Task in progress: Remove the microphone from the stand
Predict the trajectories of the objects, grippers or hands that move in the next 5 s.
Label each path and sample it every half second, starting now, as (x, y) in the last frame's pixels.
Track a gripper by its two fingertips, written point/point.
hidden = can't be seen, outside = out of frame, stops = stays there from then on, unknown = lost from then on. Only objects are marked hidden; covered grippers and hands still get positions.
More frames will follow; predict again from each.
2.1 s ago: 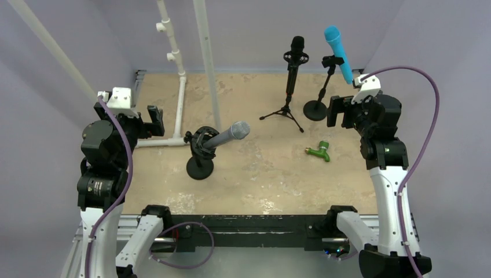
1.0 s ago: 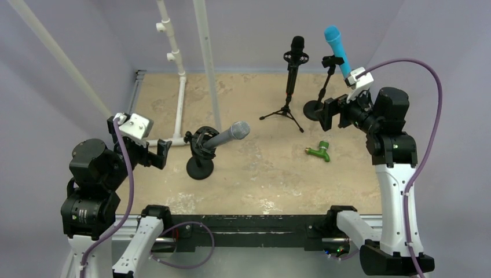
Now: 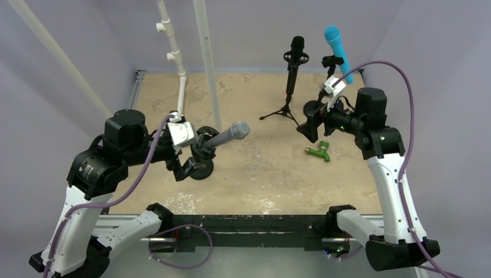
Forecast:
silver microphone: (226, 136) (226, 136) (227, 133) (228, 129) (235, 112) (256, 92) (268, 87) (277, 90) (298, 103) (323, 136) (340, 154)
robot's left gripper: (197, 136)/(207, 165) (221, 123)/(228, 151) (231, 127)/(235, 146) (236, 130)/(237, 138) (237, 104)/(239, 114) (265, 85)/(269, 91) (277, 80)/(280, 84) (274, 81)/(279, 85) (250, 89)/(263, 108) (234, 100)/(248, 122) (223, 104)/(238, 128)
robot's right gripper: (298, 127)/(314, 111) (297, 128)/(313, 113) (296, 129)/(312, 115) (296, 129)/(312, 114) (289, 119)/(302, 103) (264, 108)/(268, 91) (260, 104)/(262, 89) (260, 104)/(261, 100) (287, 113)/(290, 109) (317, 144)/(322, 142) (337, 162)/(342, 161)

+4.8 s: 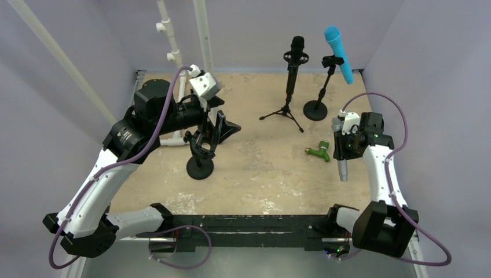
silver microphone: (340, 149) (340, 162) stops
robot's left gripper: (226, 104)/(240, 127) (222, 104)/(237, 127) (221, 106)/(236, 130) (219, 107)/(234, 130) (216, 107)/(232, 131) (210, 109)/(226, 134) (183, 111)/(203, 134) (166, 134)/(188, 152) (174, 145)/(194, 161) (184, 144)/(201, 159) (190, 140)/(202, 151)
robot's right gripper: (335, 155)/(340, 155) (335, 170)/(340, 170) (334, 173)/(339, 173) (335, 172)/(340, 172) (334, 172)/(341, 172) (331, 169)/(348, 170) (332, 143)/(351, 141) (305, 140)/(320, 129) (299, 138)/(313, 126) stops

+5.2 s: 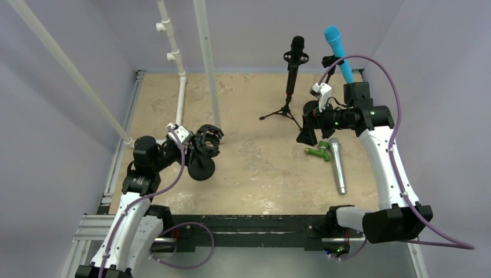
black round-base stand with shock mount: (204, 152) (206, 148) (216, 133) (232, 112) (243, 99) (247, 94) (251, 92) (254, 89) (257, 86) (264, 85) (268, 90)
robot's left gripper: (193, 140)/(201, 148) (201, 144)/(202, 145) (208, 124)/(209, 125) (229, 99)/(229, 100) (238, 92)/(239, 92) (239, 87)/(239, 88) (238, 87)/(243, 95) (248, 93)/(251, 105) (256, 98)/(257, 99) (257, 98)/(260, 98) (248, 96)/(262, 107)
robot's right gripper: (297, 139)/(310, 127) (294, 140)/(305, 128) (269, 145)/(273, 126) (248, 129)/(248, 111) (239, 132)/(239, 118) (241, 128)/(241, 127) (243, 128)/(243, 127) (248, 125)/(247, 124) (249, 122)/(248, 121) (254, 118)/(255, 117) (265, 118)/(266, 117)

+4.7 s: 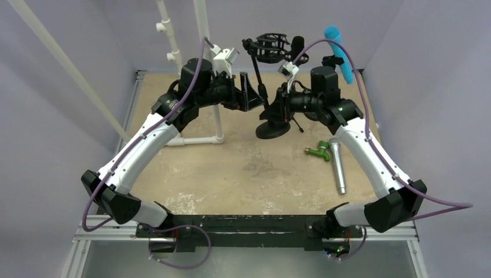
black round-base stand with shock mount: (269, 84) (267, 95) (269, 95) (273, 95) (274, 97) (275, 100) (278, 103) (279, 102) (280, 106) stops
robot's left gripper: (249, 98)/(264, 102) (259, 95)/(266, 111) (271, 97)/(273, 104) (278, 100)/(279, 102) (273, 101)/(287, 108) (267, 98)/(280, 111) (276, 98)/(280, 108) (281, 105)/(283, 107) (274, 97)/(290, 103) (258, 90)/(273, 109) (276, 109)/(284, 121)
robot's right gripper: (261, 115)/(261, 114) (266, 126)/(266, 124) (267, 128)/(266, 127) (267, 124)/(268, 123) (274, 119)/(275, 118) (270, 126)/(271, 125) (269, 131)/(269, 130) (270, 127)/(271, 126) (277, 120)/(278, 118) (278, 120)/(279, 119) (275, 122)/(275, 121)

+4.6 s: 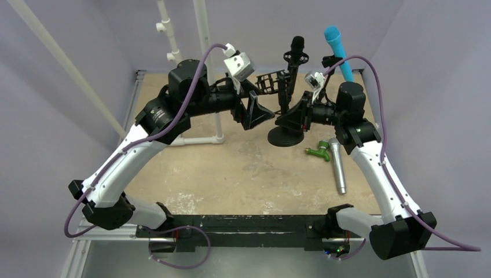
black round-base stand with shock mount: (281, 108) (283, 108) (286, 108) (286, 109) (285, 109) (276, 107) (266, 103) (258, 99) (251, 94) stops
robot's left gripper: (263, 95)/(274, 114) (278, 107)/(285, 117) (282, 95)/(289, 101) (287, 95)/(289, 97) (286, 96)/(289, 99) (281, 96)/(284, 99) (264, 96)/(267, 99) (257, 93)/(260, 95) (252, 84)/(256, 86) (250, 87)/(254, 88) (247, 87)/(251, 89)
robot's right gripper: (276, 121)/(277, 119) (274, 124)/(275, 123) (275, 123)/(275, 121) (275, 123)/(275, 122) (276, 123)/(276, 121) (275, 128)/(280, 118) (280, 130)/(286, 117) (282, 129)/(289, 116) stops

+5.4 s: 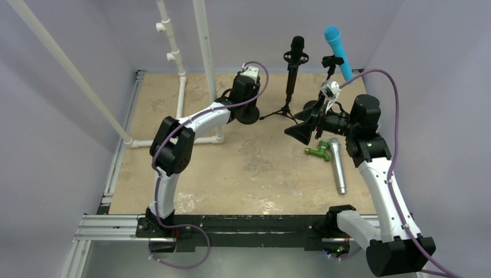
black microphone with tripod stand: (291, 83) (291, 83) (291, 83) (291, 83) (291, 83) (291, 83) (291, 83) (291, 83) (291, 83) (289, 92) (280, 99)
robot's left gripper: (242, 95)/(252, 98) (236, 95)/(256, 100) (235, 103)/(256, 112) (236, 103)/(254, 118) (242, 113)/(255, 132) (240, 117)/(253, 136) (240, 119)/(252, 138) (239, 120)/(252, 139) (238, 120)/(251, 139) (236, 115)/(249, 135) (233, 103)/(247, 126)
robot's right gripper: (285, 130)/(293, 117) (286, 130)/(294, 117) (289, 121)/(301, 109) (298, 88)/(317, 80) (289, 84)/(308, 77) (287, 80)/(305, 75) (286, 80)/(298, 77) (289, 78)/(293, 77) (290, 79)/(291, 79) (290, 90)/(291, 90) (281, 100)/(281, 100)

